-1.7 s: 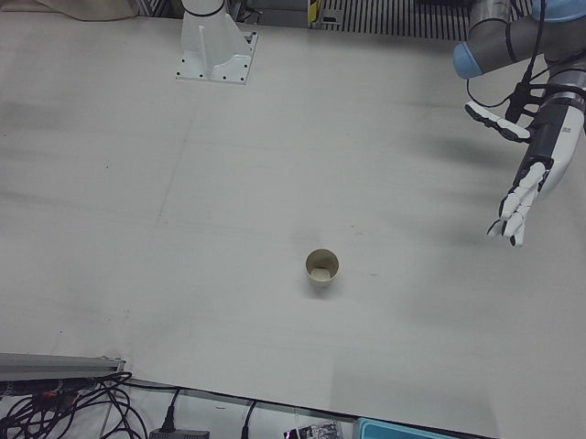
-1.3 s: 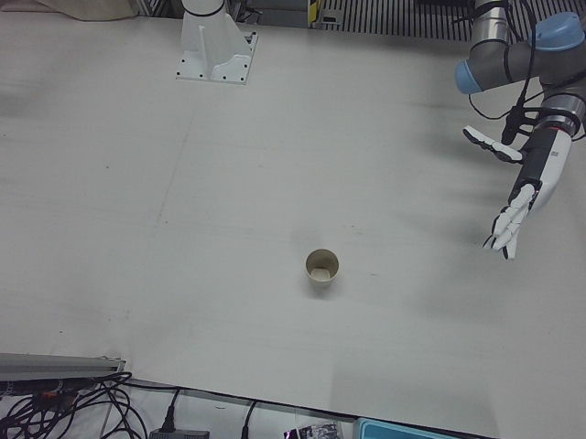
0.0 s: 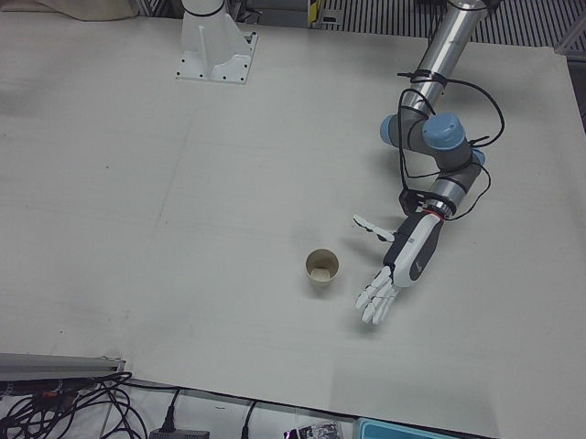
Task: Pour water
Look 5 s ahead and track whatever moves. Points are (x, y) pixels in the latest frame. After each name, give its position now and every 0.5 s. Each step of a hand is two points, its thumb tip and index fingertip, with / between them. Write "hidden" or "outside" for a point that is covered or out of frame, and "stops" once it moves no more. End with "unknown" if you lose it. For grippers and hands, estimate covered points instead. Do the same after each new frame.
beige cup: (321, 268) (321, 268) (318, 267) (313, 265) (311, 262) (309, 260) (288, 243) (257, 219) (231, 201) (214, 196) (207, 193)
right robot hand: (354, 217)/(357, 306) (331, 222)/(328, 309) (318, 225)/(312, 297) (308, 227)/(298, 283) (301, 233)/(293, 277) (294, 241)/(290, 272) (276, 226)/(268, 255) (252, 199)/(236, 231) (230, 179)/(209, 213) (214, 172)/(190, 206) (208, 170)/(183, 204)

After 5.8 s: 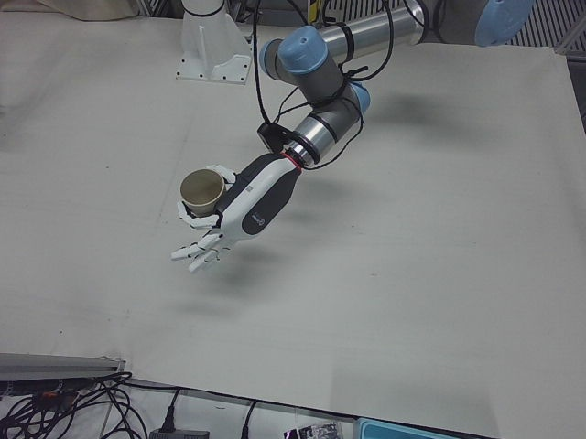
beige cup: (203, 192) (202, 191) (201, 190) (201, 188) (143, 169) (84, 149) (72, 151) (65, 155) (61, 161) (74, 173) (70, 175)
right robot hand: (205, 169)/(179, 203) (204, 168)/(178, 201) (203, 166)/(176, 199) (202, 165)/(175, 198) (148, 150)/(121, 180) (93, 134)/(66, 163) (81, 138)/(56, 164) (75, 144)/(50, 168) (71, 150)/(48, 173) (84, 162)/(61, 186) (80, 163)/(54, 188)

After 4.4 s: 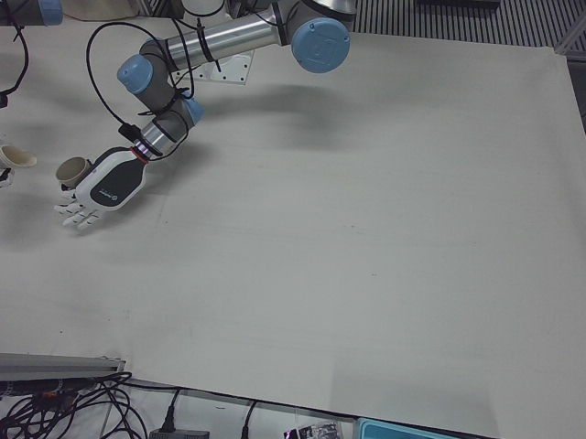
beige cup: (76, 173) (68, 175) (79, 175) (90, 176) (129, 192) (234, 240) (280, 247) (326, 254) (368, 261) (372, 260) (374, 260)
cream cup: (14, 158) (1, 139) hidden hidden hidden hidden hidden hidden hidden hidden hidden
right robot hand: (85, 162)/(63, 186) (78, 164)/(53, 188) (87, 161)/(61, 188) (96, 158)/(70, 188) (133, 171)/(108, 203) (231, 218)/(214, 249) (272, 221)/(261, 257) (312, 225)/(307, 265) (349, 227)/(350, 275) (356, 222)/(357, 304) (381, 226)/(400, 329)

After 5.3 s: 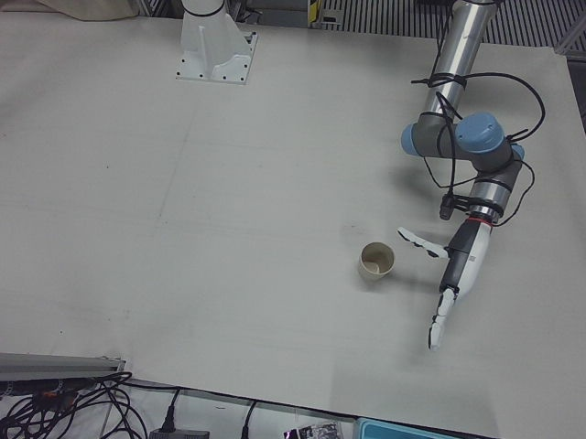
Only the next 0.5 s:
right robot hand: (398, 230)/(431, 347) (429, 230)/(479, 372)

